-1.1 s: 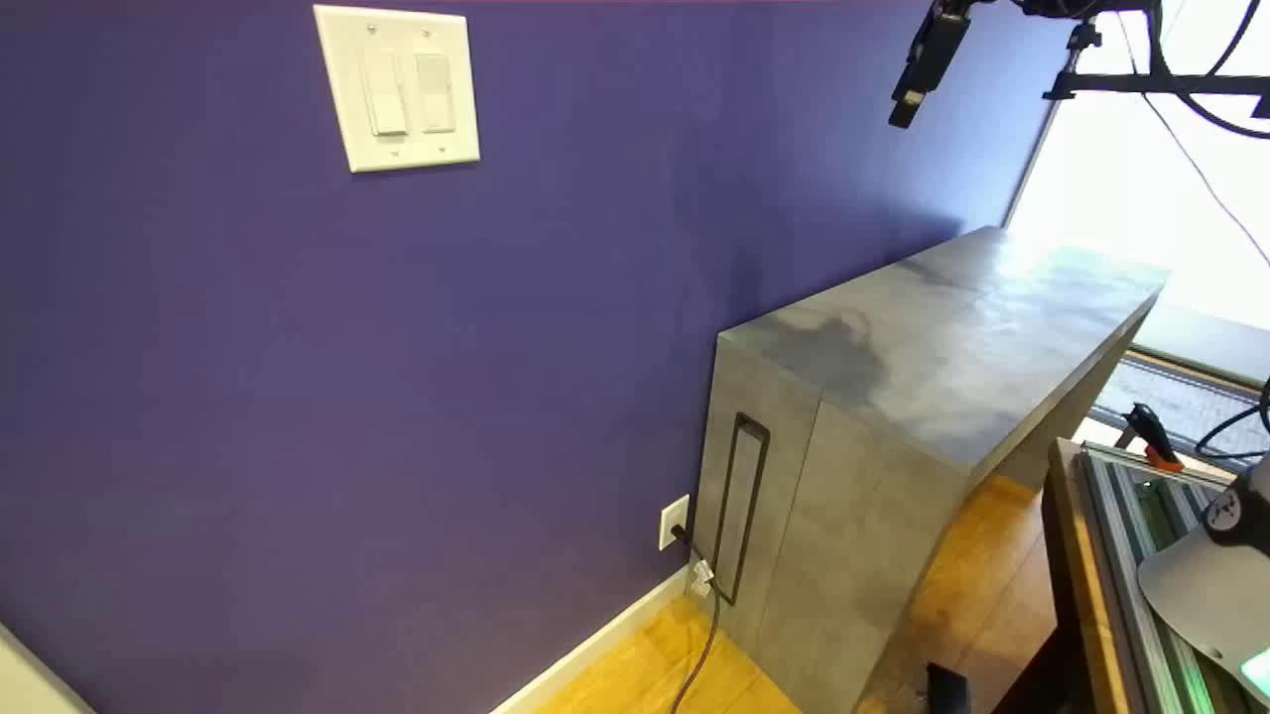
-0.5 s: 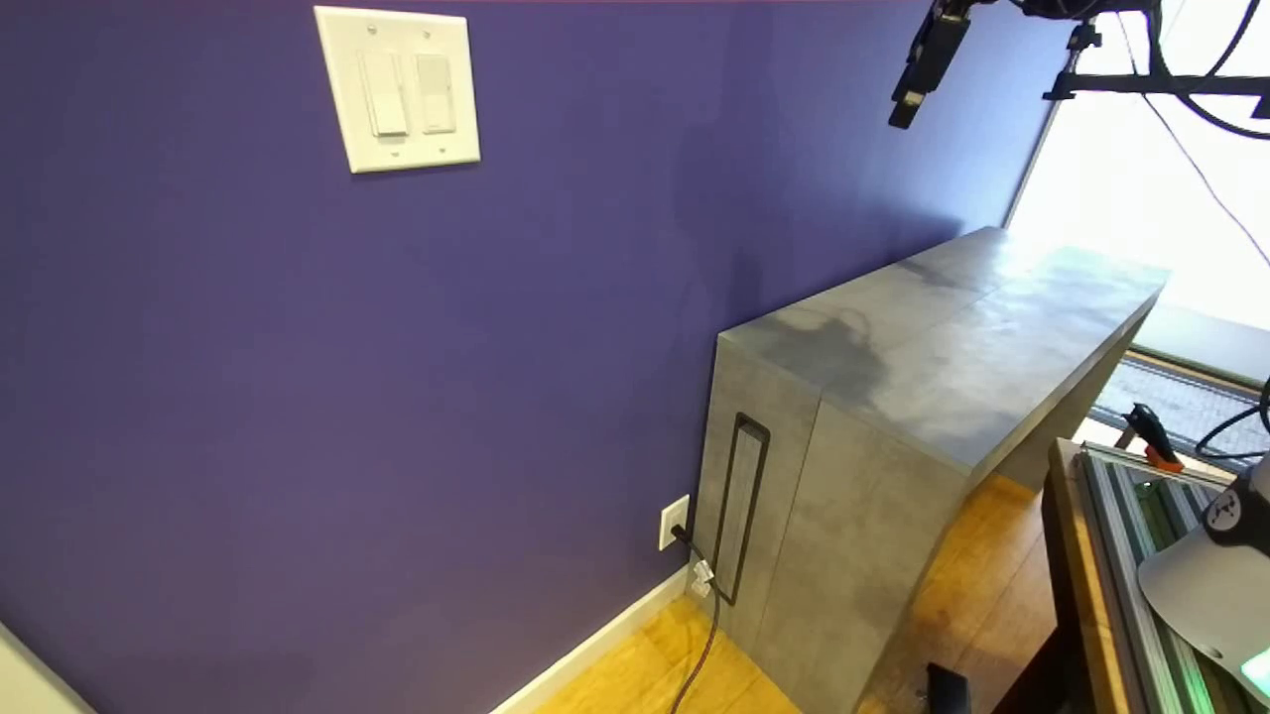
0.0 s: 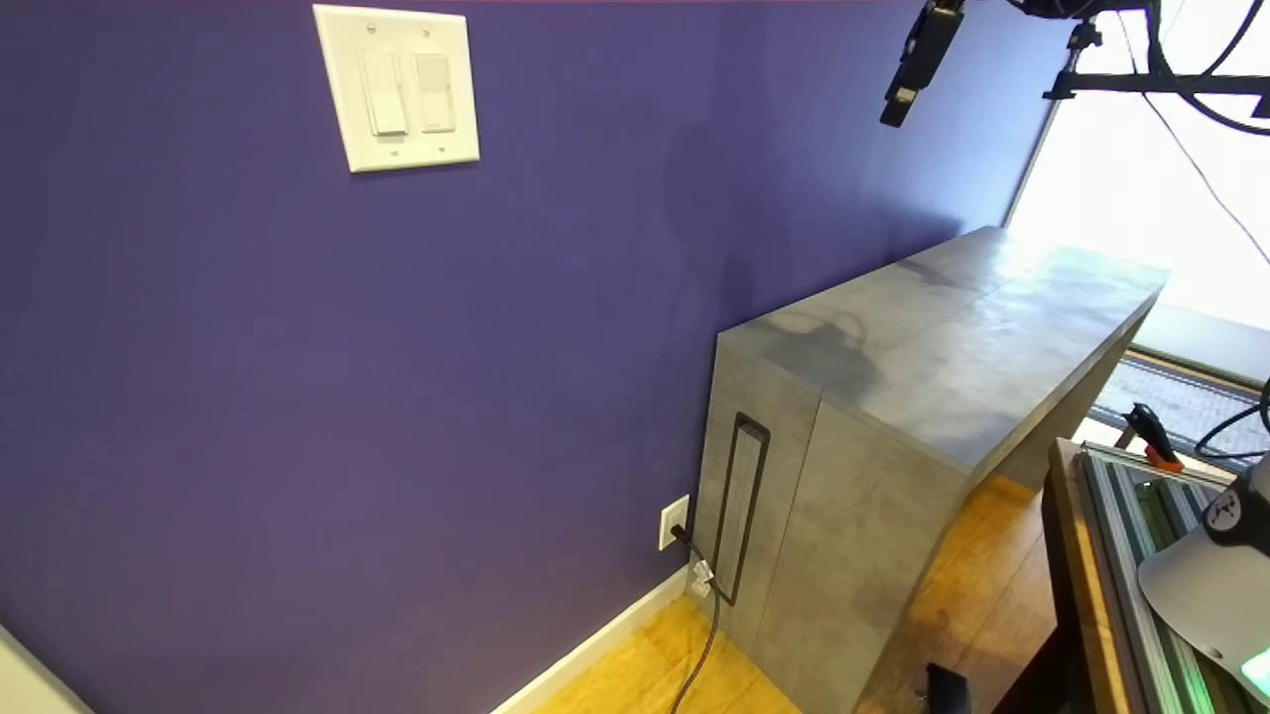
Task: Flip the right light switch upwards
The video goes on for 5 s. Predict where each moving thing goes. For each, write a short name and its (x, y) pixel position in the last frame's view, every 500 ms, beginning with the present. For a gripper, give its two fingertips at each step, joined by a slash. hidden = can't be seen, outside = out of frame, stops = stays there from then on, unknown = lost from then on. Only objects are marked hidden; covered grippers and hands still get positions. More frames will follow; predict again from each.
gripper: (893, 99)/(888, 122) (850, 81)/(838, 76) (771, 32)/outside (639, 56)/outside (542, 42)/(515, 15) (500, 24)/(499, 23) (467, 38)/(466, 37) (441, 45)/(440, 45) (435, 57)/(435, 56) (449, 81)/(448, 80) (583, 65)/(552, 57)

